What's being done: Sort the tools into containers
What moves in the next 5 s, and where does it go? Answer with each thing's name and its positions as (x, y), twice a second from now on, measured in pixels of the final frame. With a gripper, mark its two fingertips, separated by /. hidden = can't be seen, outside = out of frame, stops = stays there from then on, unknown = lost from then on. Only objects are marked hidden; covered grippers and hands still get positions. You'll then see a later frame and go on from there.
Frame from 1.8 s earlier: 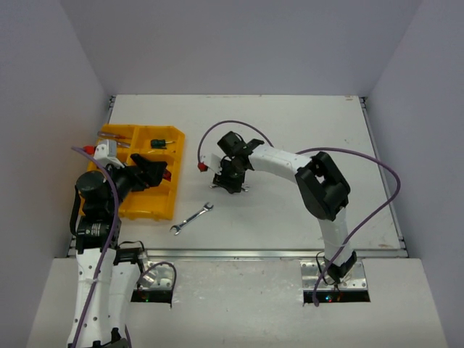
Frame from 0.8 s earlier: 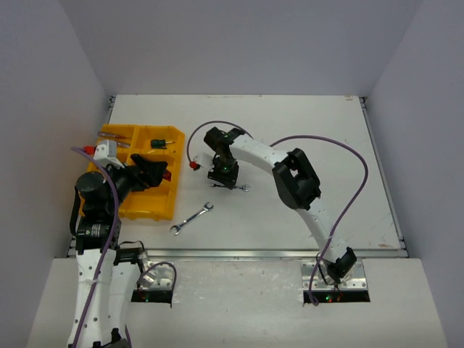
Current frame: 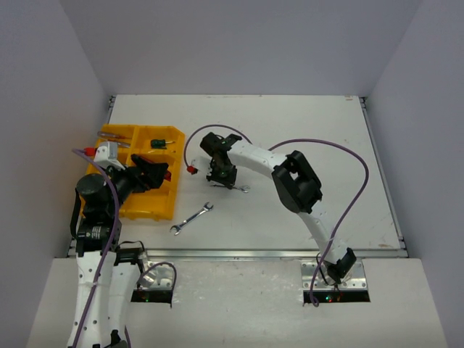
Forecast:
small silver wrench: (230, 187) (228, 192) (223, 189) (198, 177) (168, 175) (151, 189) (149, 202) stops
large silver wrench: (191, 218) (191, 218) (191, 218) (191, 218) (191, 218) (191, 218) (191, 218) (191, 218) (191, 218) (194, 221) (198, 226)
robot's left gripper: (145, 166)/(167, 164) (143, 166)/(165, 164) (141, 165)/(164, 163) (134, 166)/(157, 161) (112, 150)/(138, 141) (116, 159)/(142, 150) (116, 161)/(142, 152) (162, 167)/(187, 168) (190, 201)/(211, 213) (189, 215)/(206, 223) (201, 223)/(202, 224)
robot's right gripper: (229, 187)/(229, 187) (229, 192)/(229, 192) (224, 189)/(224, 189) (198, 175)/(198, 175) (163, 173)/(163, 173) (146, 187)/(147, 187) (149, 193)/(156, 179) (258, 173)/(282, 164) (269, 196)/(292, 188) (270, 201)/(290, 190) (270, 202)/(290, 190)

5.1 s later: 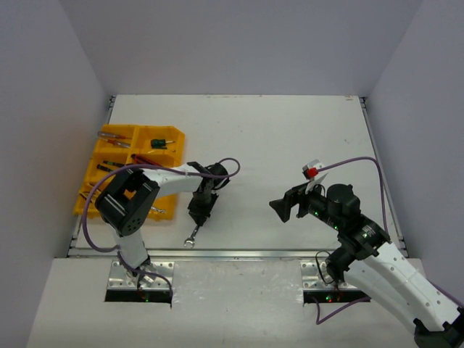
large silver wrench: (198, 226) (211, 208) (212, 205) (212, 196) (185, 180) (145, 176) (140, 189) (141, 195) (144, 198) stops
robot's left gripper: (201, 223)/(202, 224) (216, 203)/(217, 203) (214, 202)/(215, 202) (213, 191)/(214, 191) (191, 179)/(192, 179) (132, 173)/(133, 172) (131, 188)/(133, 187) (125, 197)/(144, 177) (118, 161)/(144, 148) (105, 159)/(135, 150) (87, 170)/(119, 164)
robot's right gripper: (271, 202)/(290, 190) (271, 201)/(292, 189) (271, 201)/(291, 189) (270, 201)/(291, 189) (269, 200)/(290, 188) (270, 201)/(289, 188) (270, 202)/(289, 189) (270, 202)/(290, 189) (293, 175)/(321, 170) (332, 170)/(366, 170) (365, 184)/(401, 185)

